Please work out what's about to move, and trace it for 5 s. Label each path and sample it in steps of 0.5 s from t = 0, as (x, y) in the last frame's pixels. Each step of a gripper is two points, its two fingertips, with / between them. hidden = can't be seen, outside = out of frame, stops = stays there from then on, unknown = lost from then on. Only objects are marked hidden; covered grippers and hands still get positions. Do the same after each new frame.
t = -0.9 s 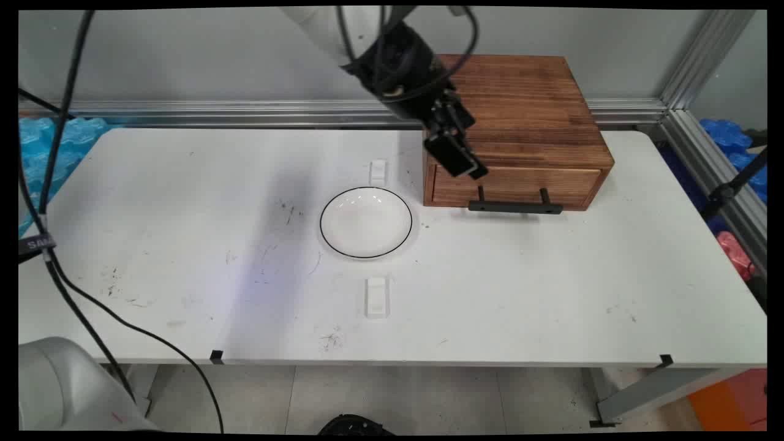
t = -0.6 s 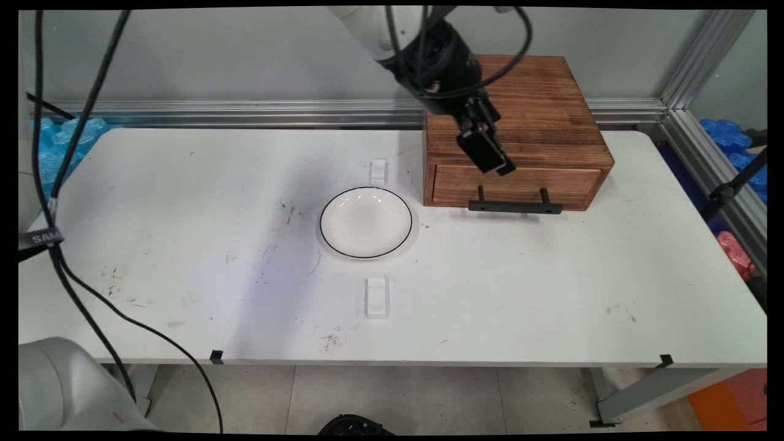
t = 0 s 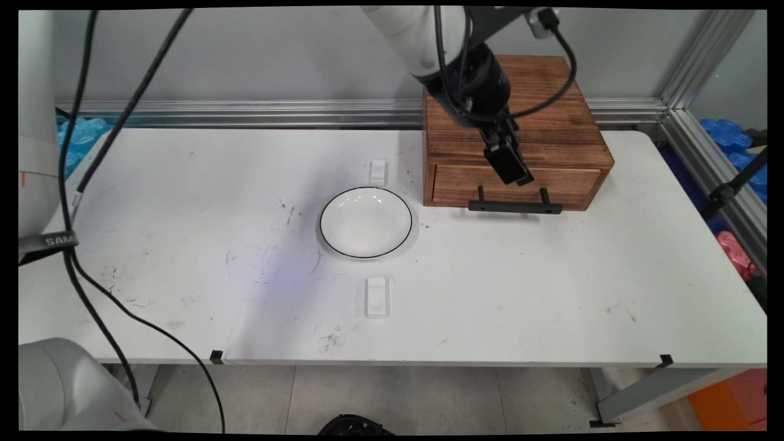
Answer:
black gripper: (513, 179)/(526, 181) (518, 202)/(523, 195) (523, 219)/(518, 203) (519, 229)/(513, 207) (517, 235)/(511, 208) (517, 240)/(511, 208) (516, 244)/(510, 208) (515, 247)/(509, 209) (515, 250)/(508, 211) (517, 258)/(510, 217) (521, 268)/(512, 227)

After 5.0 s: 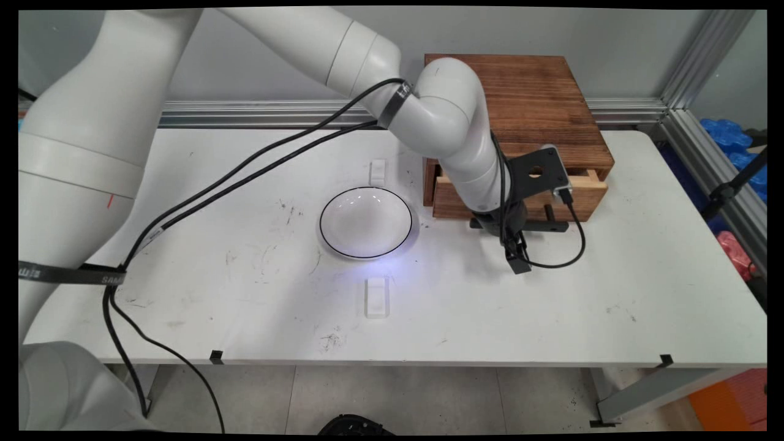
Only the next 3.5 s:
wooden drawer with black handle: (517, 196) (520, 204) (523, 213) (527, 223) (531, 233) (534, 242) (536, 249) (538, 256)
metal fork: hidden hidden hidden hidden (513, 183) (516, 194) (519, 204) (521, 214)
black gripper: (521, 268)/(512, 227) (522, 285)/(513, 242) (524, 309)/(514, 262) (526, 333)/(516, 282) (529, 358)/(518, 303) (532, 382)/(521, 323) (537, 401)/(525, 339) (541, 419)/(529, 355)

